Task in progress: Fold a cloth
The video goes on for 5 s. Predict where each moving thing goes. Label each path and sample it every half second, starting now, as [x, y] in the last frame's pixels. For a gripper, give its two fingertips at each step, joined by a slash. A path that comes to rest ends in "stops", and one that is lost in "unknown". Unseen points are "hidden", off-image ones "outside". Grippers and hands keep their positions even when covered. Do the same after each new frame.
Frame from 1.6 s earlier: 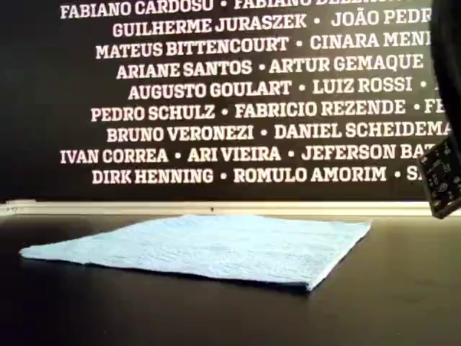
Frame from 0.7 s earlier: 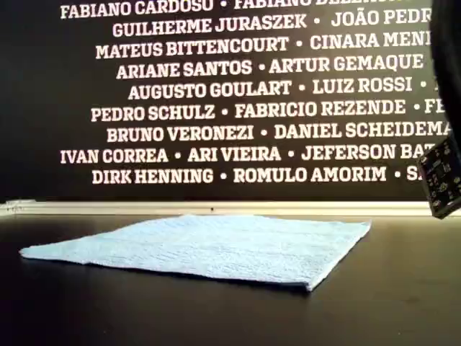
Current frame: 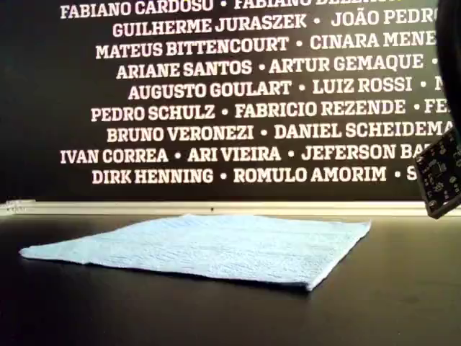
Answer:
left gripper: outside outside outside outside outside outside outside [19, 259]/[37, 225] [24, 258]/[41, 224] [32, 256]/[46, 222] [33, 256]/[39, 245]
right gripper: outside outside outside [449, 133]/[444, 123] [419, 177]/[414, 168] [370, 238]/[363, 225] [336, 238]/[324, 211] [326, 272]/[313, 236] [312, 290]/[300, 253] [301, 290]/[288, 252] [299, 290]/[288, 265]

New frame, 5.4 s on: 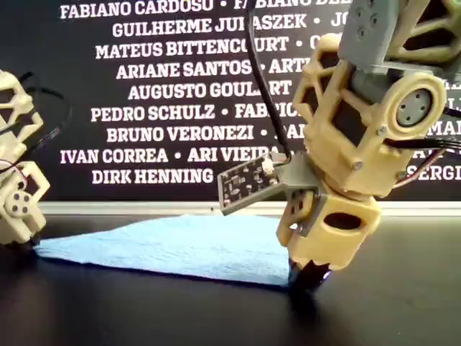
light blue cloth: [215, 247] [199, 248] [177, 253] [174, 250] [181, 233] [186, 224] [188, 221] [193, 220] [199, 220] [194, 229] [191, 232]
left gripper: [35, 254]/[38, 247] [0, 262]/[3, 254] outside outside [48, 209]/[53, 204] [71, 196]/[75, 192] [86, 192]/[90, 189] [101, 189]/[105, 185] [112, 192]/[116, 188] [97, 193]/[106, 188] [88, 194]/[98, 186]
right gripper: [297, 290]/[292, 283] [298, 290]/[292, 283] [318, 285]/[314, 280] [325, 283]/[321, 277] [307, 206]/[301, 202] [292, 173]/[287, 169] [282, 172]/[277, 169] [291, 169]/[286, 166] [301, 165]/[296, 161] [302, 164]/[291, 155] [311, 163]/[298, 153]

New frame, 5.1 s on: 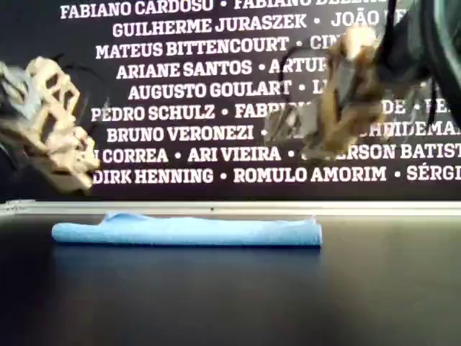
left gripper: [86, 194]/[97, 186] outside outside outside outside outside [7, 258]/[34, 219] [30, 252]/[48, 216] [52, 247]/[65, 212] [58, 244]/[72, 211] [65, 242]/[78, 210]
right gripper: [313, 163]/[300, 153] outside outside outside outside [372, 215]/[360, 204] [335, 238]/[325, 223] [320, 249]/[310, 227] [310, 249]/[302, 224] [309, 247]/[301, 222] [307, 245]/[300, 223]

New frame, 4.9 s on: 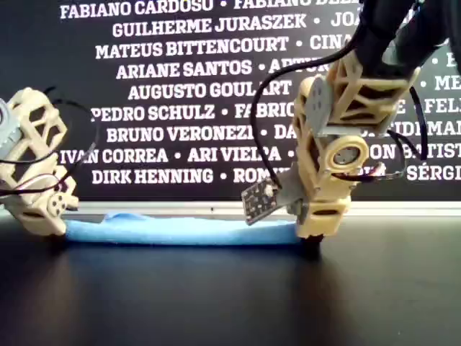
light blue cloth: [190, 231] [190, 231] [185, 231] [180, 231] [174, 231] [166, 243] [164, 250] [166, 254] stops
left gripper: [65, 242]/[78, 209] [65, 242]/[78, 213] [50, 241]/[61, 219] [35, 240]/[43, 225] [20, 239]/[26, 231] [6, 254]/[7, 245] [0, 262]/[0, 253] outside outside outside outside
right gripper: [307, 245]/[300, 222] [307, 245]/[300, 227] [311, 240]/[305, 226] [315, 235]/[310, 224] [320, 229]/[315, 223] [329, 241]/[324, 234] [333, 249]/[325, 239] [338, 250]/[326, 233] [351, 226]/[337, 209] [368, 186]/[354, 172] [371, 189]/[358, 168]

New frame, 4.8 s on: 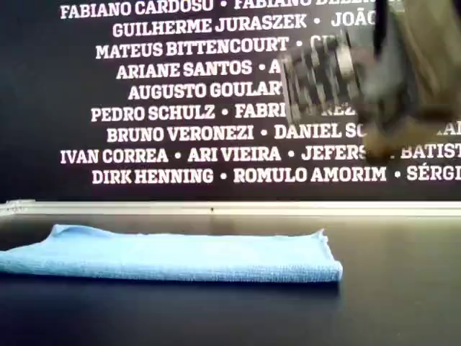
light blue cloth: [167, 256] [167, 256] [167, 256] [167, 256] [167, 256] [168, 253] [170, 246] [162, 240] [133, 236] [111, 240] [92, 243]
right gripper: [377, 163]/[364, 147] [363, 227]/[349, 199] [343, 265]/[327, 226] [324, 281]/[307, 241] [316, 285]/[303, 254] [298, 266]/[288, 247] [257, 222]/[249, 211] [204, 188]/[198, 183] [125, 175]/[119, 171] [70, 188]/[63, 183] [29, 194]/[18, 187]

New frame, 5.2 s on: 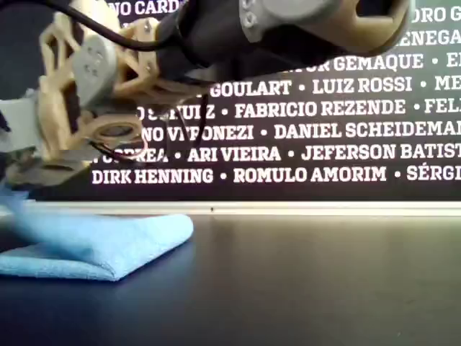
right gripper: [20, 191]/[7, 184] [86, 182]/[72, 173] [347, 70]/[336, 61] outside outside outside outside outside outside outside outside

